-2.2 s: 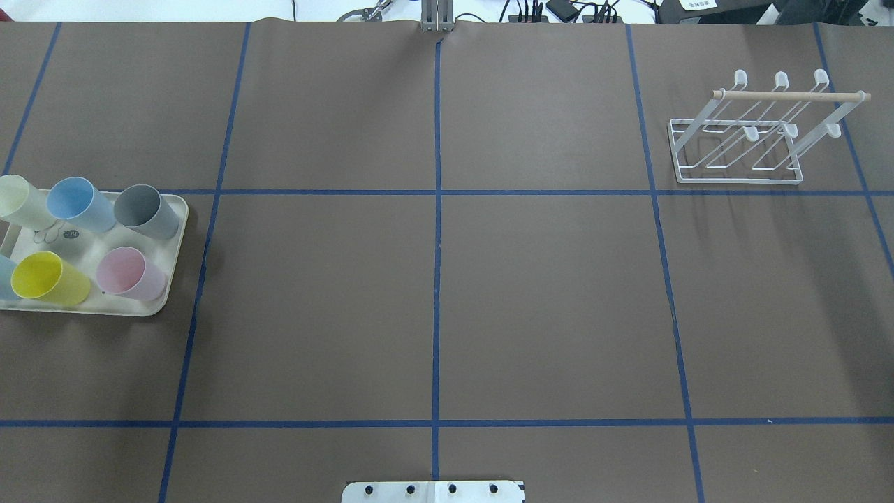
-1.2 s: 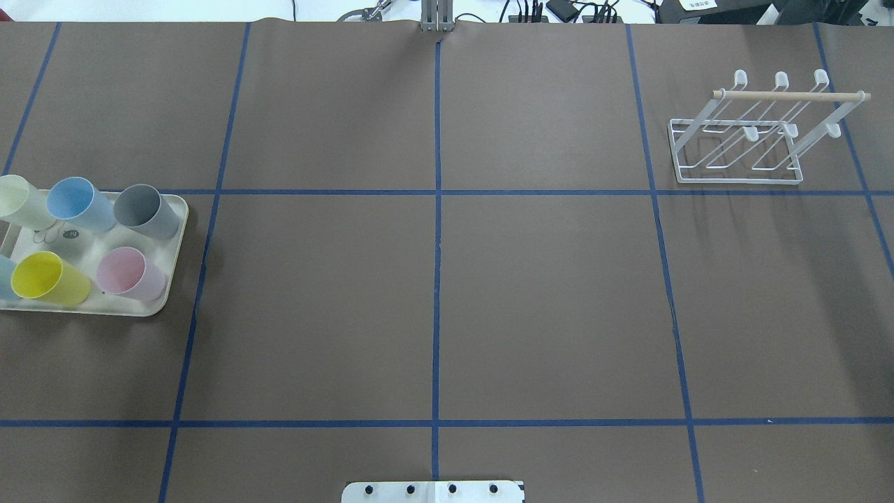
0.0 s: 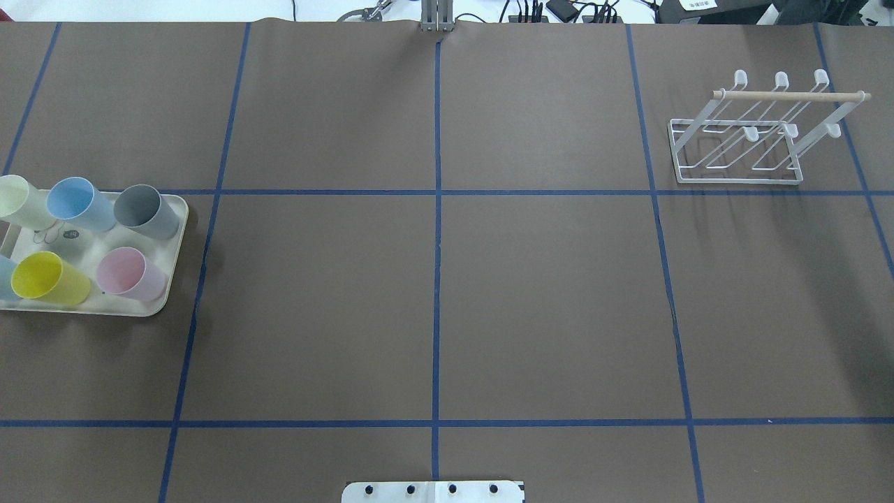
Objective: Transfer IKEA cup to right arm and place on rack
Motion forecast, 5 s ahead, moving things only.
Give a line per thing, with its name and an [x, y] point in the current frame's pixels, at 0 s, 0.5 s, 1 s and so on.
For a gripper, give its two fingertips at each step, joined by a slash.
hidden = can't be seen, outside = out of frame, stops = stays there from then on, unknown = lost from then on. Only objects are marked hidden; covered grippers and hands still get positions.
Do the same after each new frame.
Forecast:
white cup: [24, 203] [24, 203] [24, 203] [24, 203] [24, 203] [24, 203] [24, 203] [22, 205] hidden [1, 22] [94, 15]
robot's left gripper: outside outside outside outside outside/[2, 189] outside/[7, 193] outside/[14, 201] outside outside outside [65, 14]/[66, 13]
robot's right gripper: outside outside [858, 107]/outside [856, 103]/outside [852, 101]/outside [852, 101]/outside [851, 101]/outside [849, 96]/outside [830, 88]/[882, 87] [782, 72]/[837, 76] [705, 31]/[763, 44]

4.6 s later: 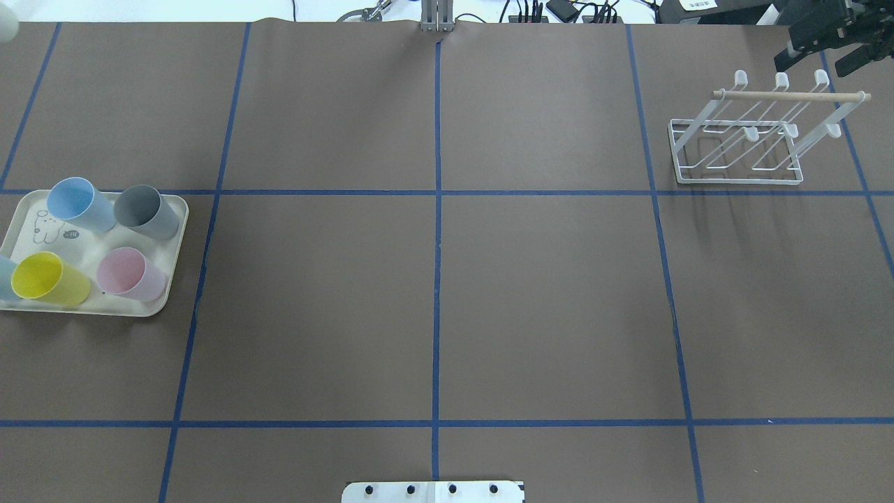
white cup: [1, 22] [105, 14] [232, 20] [324, 25] [362, 29] [388, 34] [414, 40] [431, 56] [449, 72] [453, 76] [456, 80]
robot's left gripper: outside [77, 16]/[77, 15] [213, 37]/[213, 36] [322, 54]/[321, 52] [380, 53]/[380, 51] [394, 51]/[393, 49] [417, 76]/[417, 74] [448, 100]/[447, 98] [454, 107]/[454, 106] [457, 107]/[456, 105] [460, 113]/[459, 111]
robot's right gripper: [777, 67]/[833, 72] [693, 28]/[750, 44] [591, 23]/[635, 62] [555, 14]/[590, 66] [497, 23]/[522, 84] [468, 51]/[491, 111] stops

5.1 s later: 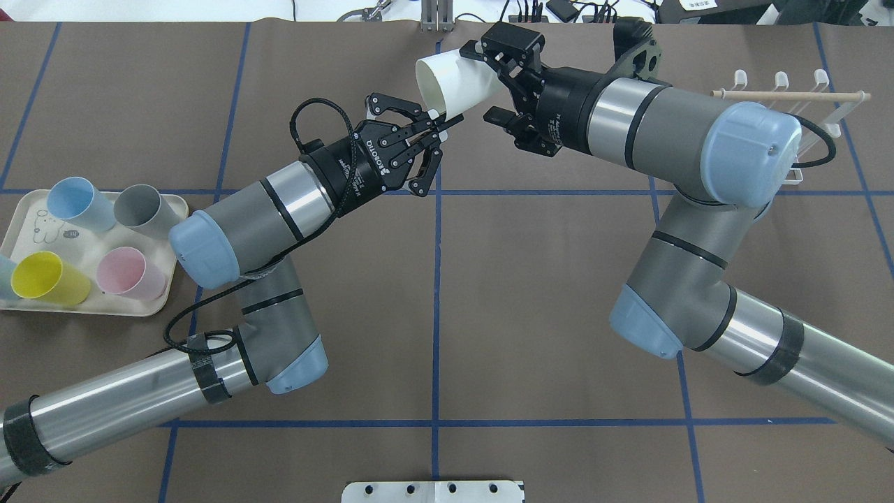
white cup: [457, 81] [462, 85] [468, 92] [470, 98] [482, 82] [553, 59] [659, 43] [795, 30] [828, 28] [841, 29] [840, 32]
robot's left gripper: [461, 113]/[460, 111] [467, 114]/[466, 112] [473, 122]/[473, 120] [478, 130]/[472, 117] [478, 155]/[452, 97] [475, 158]/[450, 92] [466, 149]/[466, 91] [457, 152]/[476, 104] stops
robot's right gripper: [467, 52]/[488, 111] [468, 54]/[489, 113] [468, 56]/[490, 114] [468, 62]/[483, 106] [480, 46]/[495, 92] [553, 16]/[568, 58] [649, 9]/[678, 34] [784, 0]/[827, 7] [828, 1]/outside [825, 8]/[870, 2] [822, 13]/[867, 7]

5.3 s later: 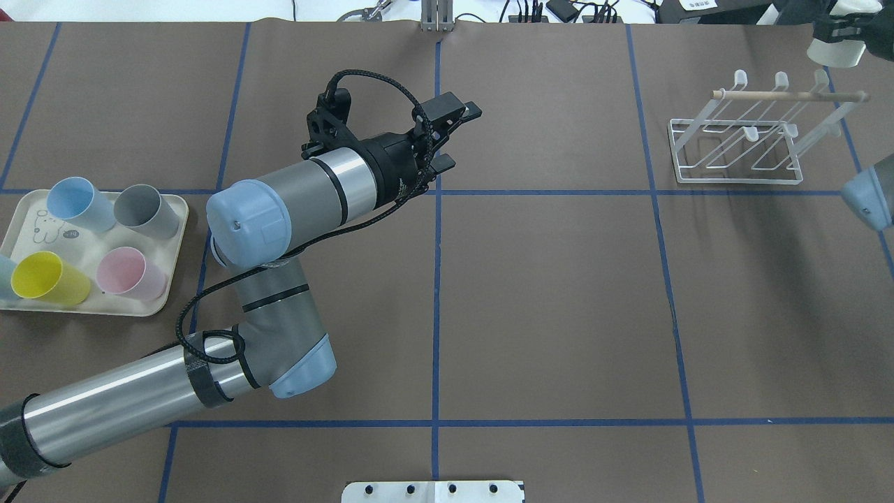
white cup: [841, 36] [840, 48] [838, 58] [824, 71] [809, 84] [801, 94] [802, 95] [800, 95] hidden hidden hidden
robot's left gripper: [453, 157]/[477, 111] [453, 160]/[477, 114] [453, 162]/[477, 117] [454, 163]/[478, 117] [455, 161]/[479, 115] [437, 156]/[475, 114] [294, 156]/[339, 136] [140, 133]/[187, 137] [38, 109]/[85, 128] [7, 124]/[51, 146] [22, 144]/[64, 165]
robot's right gripper: [822, 21]/[867, 15] [815, 37]/[858, 31] [816, 47]/[859, 40] [815, 54]/[870, 43] [816, 47]/[874, 36] [818, 11]/[867, 17] outside/[815, 22] outside/[729, 45] [633, 38]/[661, 80] [606, 48]/[634, 90] [600, 50]/[628, 91]

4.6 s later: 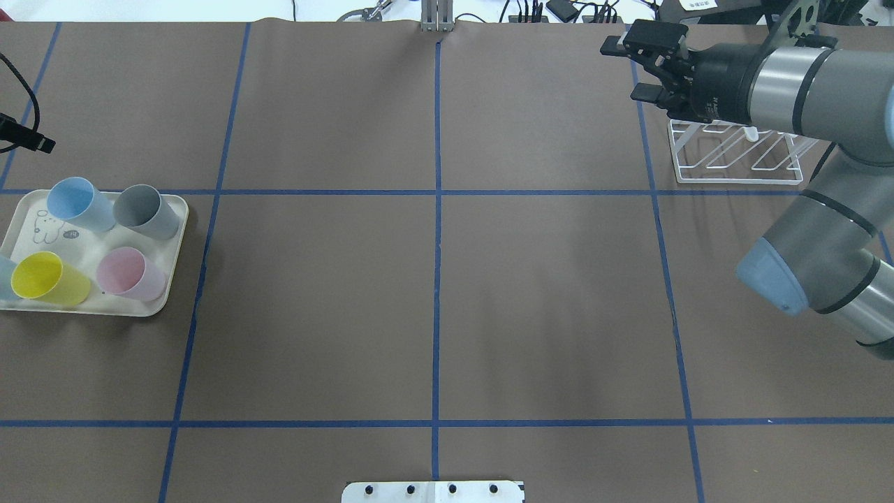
light blue cup: [81, 204] [81, 204] [81, 204] [81, 204] [81, 204] [81, 204] [81, 204] [81, 204] [79, 204] [77, 203] [59, 196]
robot's left gripper: [7, 125]/[50, 147] [24, 147]/[66, 168] [32, 157]/[73, 179] [33, 164]/[73, 185] [37, 173]/[77, 194] [48, 179]/[81, 197] [60, 182]/[78, 192] [57, 185]/[75, 195] [60, 187]/[72, 194] [60, 190]/[68, 195] [43, 189]/[44, 189]

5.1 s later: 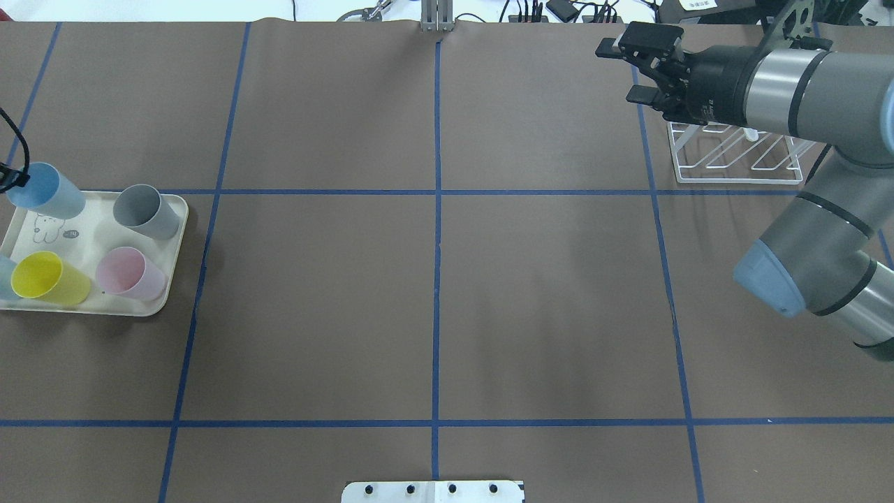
light blue cup: [45, 190] [43, 93] [77, 23] [155, 11] [247, 6] [352, 14] [377, 21] [405, 33] [419, 51] [433, 69] [441, 83]
robot's left gripper: [24, 179]/[25, 179] [3, 90]/[4, 90] [45, 17]/[46, 17] [112, 9]/[113, 7] [230, 21]/[230, 20] [344, 44]/[343, 42] [375, 54]/[374, 52] [404, 74]/[403, 72] [426, 93]/[425, 91] [437, 107]/[436, 105] [445, 124]/[444, 122]
robot's right gripper: [601, 51]/[629, 92] [601, 51]/[629, 92] [600, 51]/[628, 92] [599, 45]/[625, 90] [592, 31]/[614, 84] [540, 1]/[557, 69] [471, 26]/[488, 93] [456, 41]/[474, 107] stops

